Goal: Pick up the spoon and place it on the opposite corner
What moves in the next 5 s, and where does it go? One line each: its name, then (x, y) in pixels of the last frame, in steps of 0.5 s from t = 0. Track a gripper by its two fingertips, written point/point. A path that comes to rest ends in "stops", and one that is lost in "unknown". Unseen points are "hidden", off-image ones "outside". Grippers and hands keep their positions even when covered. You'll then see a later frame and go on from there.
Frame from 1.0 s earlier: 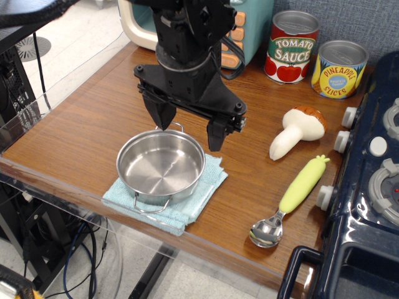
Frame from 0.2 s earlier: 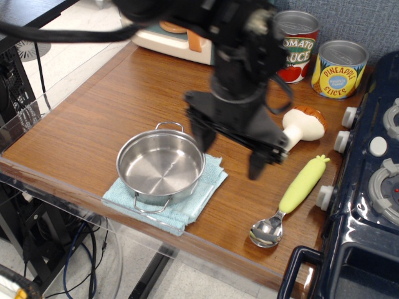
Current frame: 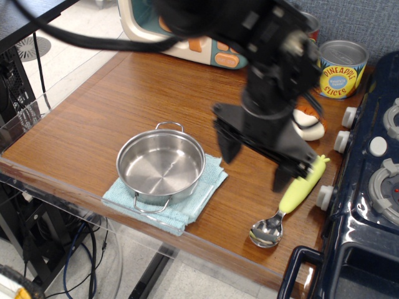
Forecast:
green-handled spoon: (291, 201) (291, 201) (291, 201) (287, 194) (282, 168) (230, 118) (149, 78) (120, 71) (118, 73) (110, 81) (112, 84)
black robot gripper: (228, 163)/(277, 192) (253, 185)/(296, 213) (272, 198)/(304, 219) (277, 196)/(298, 208) (270, 168)/(292, 183) (217, 120)/(241, 133) (139, 81)/(160, 92) (110, 75)/(129, 83) (108, 77)/(126, 85) (101, 84)/(119, 91) (97, 83)/(124, 93)

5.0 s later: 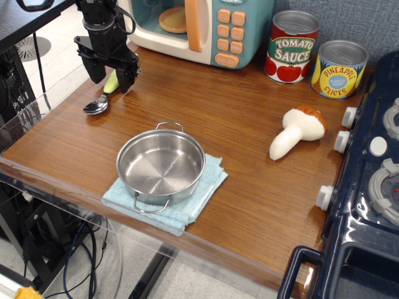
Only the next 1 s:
black robot gripper: (97, 83)/(124, 93) (89, 77)/(121, 89) (78, 47)/(113, 60)

